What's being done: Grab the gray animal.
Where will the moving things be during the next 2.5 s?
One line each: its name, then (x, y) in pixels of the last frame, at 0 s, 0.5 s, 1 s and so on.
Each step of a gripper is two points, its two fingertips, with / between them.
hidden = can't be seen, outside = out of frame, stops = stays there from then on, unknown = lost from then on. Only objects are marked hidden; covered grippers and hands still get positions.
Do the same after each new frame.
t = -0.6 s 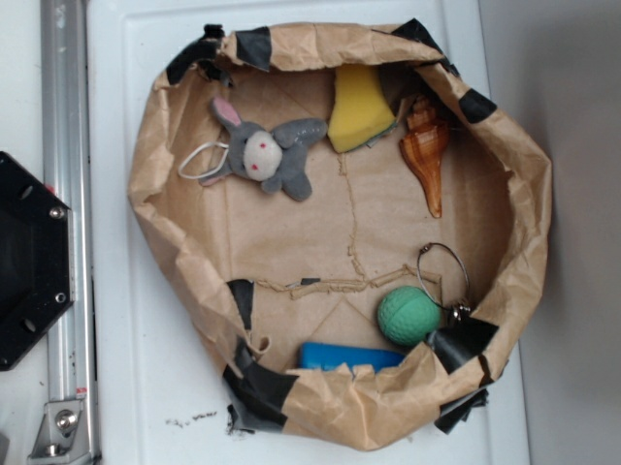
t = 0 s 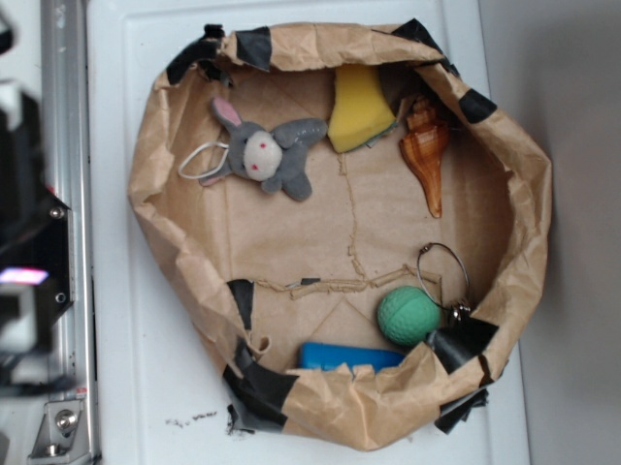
gray plush bunny: (266, 156) (266, 156) (268, 158) (266, 173) (265, 189) (264, 201)
robot's right gripper: (2, 146)/(16, 301) (230, 79)/(242, 200) (281, 124)/(276, 220) (286, 79)/(278, 165) (271, 89)/(265, 153) (305, 130)/(304, 206)

